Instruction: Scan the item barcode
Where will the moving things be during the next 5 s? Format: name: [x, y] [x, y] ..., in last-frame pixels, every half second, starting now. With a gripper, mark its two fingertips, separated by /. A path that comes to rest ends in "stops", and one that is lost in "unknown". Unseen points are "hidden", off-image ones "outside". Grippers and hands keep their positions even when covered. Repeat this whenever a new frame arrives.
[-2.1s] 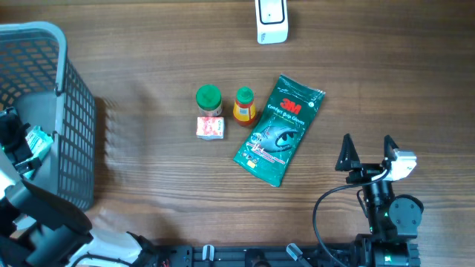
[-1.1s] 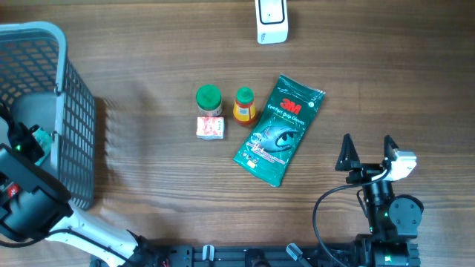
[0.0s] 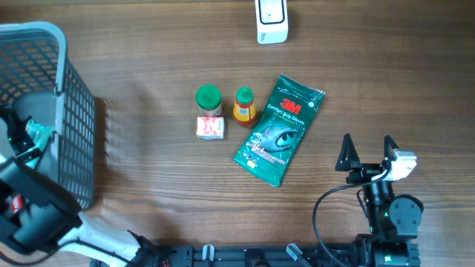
teal wipes packet: [36, 140] hidden hidden [23, 67] [169, 79] [225, 152] [225, 157] stops
robot's left gripper: [32, 158]/[13, 127] [44, 143]/[43, 142] [41, 136]/[41, 135] [24, 72]/[23, 71] [177, 94]/[178, 93] [229, 154]/[230, 154] [206, 167]/[234, 154] [116, 115]/[150, 83] outside outside outside/[7, 142]

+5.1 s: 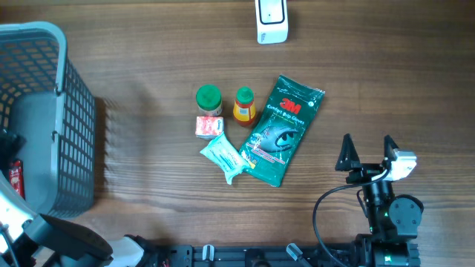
red Nescafe stick sachet: [17, 190] [17, 190] hidden hidden [2, 146] [82, 53] [174, 84] [255, 93] [304, 106] [318, 131] [324, 140]
robot's left gripper: outside/[11, 147] outside/[21, 173] [5, 204]/[31, 173] [24, 183]/[24, 182] outside [51, 33]/[51, 33] [193, 85]/[193, 84] [273, 76]/[273, 76] [313, 111]/[314, 111] [319, 125]/[325, 128] [311, 106]/[318, 109]

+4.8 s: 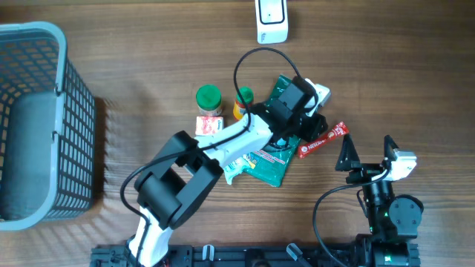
robot's left gripper: [316, 121]/[326, 127] [300, 69]/[310, 74] [193, 45]/[215, 54] [68, 128]/[129, 123] [77, 180]/[126, 160] [90, 187]/[136, 167] stops
robot's right gripper: [347, 135]/[385, 136] [347, 135]/[385, 136] [347, 135]/[385, 136] [347, 135]/[385, 136] [347, 135]/[385, 136] [347, 135]/[385, 136] [347, 135]/[385, 136] [351, 132]/[389, 133] [355, 129]/[351, 146] [336, 129]/[331, 140] [322, 102]/[325, 128]

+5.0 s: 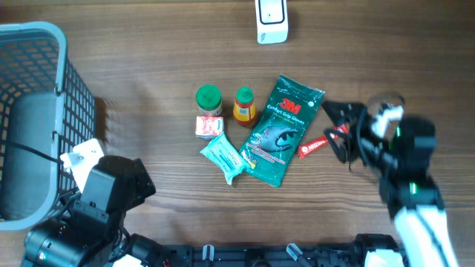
red sauce bottle with yellow label and green cap: [244, 107] [244, 107] [244, 107] [244, 107] [244, 107] [246, 107] [264, 103] [306, 107] [326, 110] [332, 111] [332, 111]
robot's right gripper: [322, 102]/[325, 128] [288, 84]/[292, 108] [246, 87]/[274, 102] [238, 77]/[273, 84] [229, 89]/[264, 92] [241, 92]/[258, 93] [249, 91]/[264, 92] [320, 88]/[335, 97] [332, 90]/[344, 99] [328, 93]/[351, 109] [331, 62]/[362, 90]

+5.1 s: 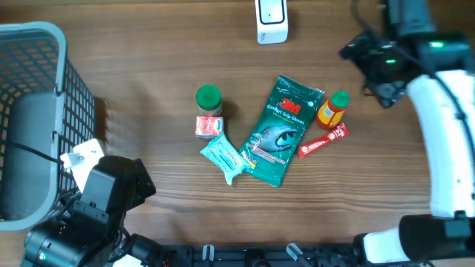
red sauce bottle with yellow label and green cap: [332, 111] [332, 111] [332, 111] [332, 111] [331, 111] [327, 113] [327, 118] [303, 128] [260, 143] [253, 153] [279, 155]
robot's right gripper: [349, 57]/[376, 90] [367, 70]/[383, 104] [354, 84]/[369, 116] [337, 97]/[354, 127] [322, 94]/[340, 124] [314, 109]/[326, 130] [314, 114]/[323, 131] [304, 116]/[314, 133] [237, 140]/[250, 154] [230, 152]/[245, 163] [255, 150]/[275, 157]

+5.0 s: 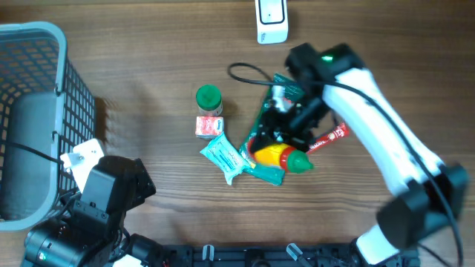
red sauce bottle with yellow label and green cap: [279, 155] [307, 119] [298, 76] [281, 32] [315, 22] [384, 34] [427, 47] hidden hidden hidden [474, 150]
robot's right gripper: [255, 150]/[275, 157] [314, 99]/[333, 114] [299, 53]/[315, 67] outside/[301, 2] outside outside/[386, 6] outside outside outside outside [468, 34]/outside

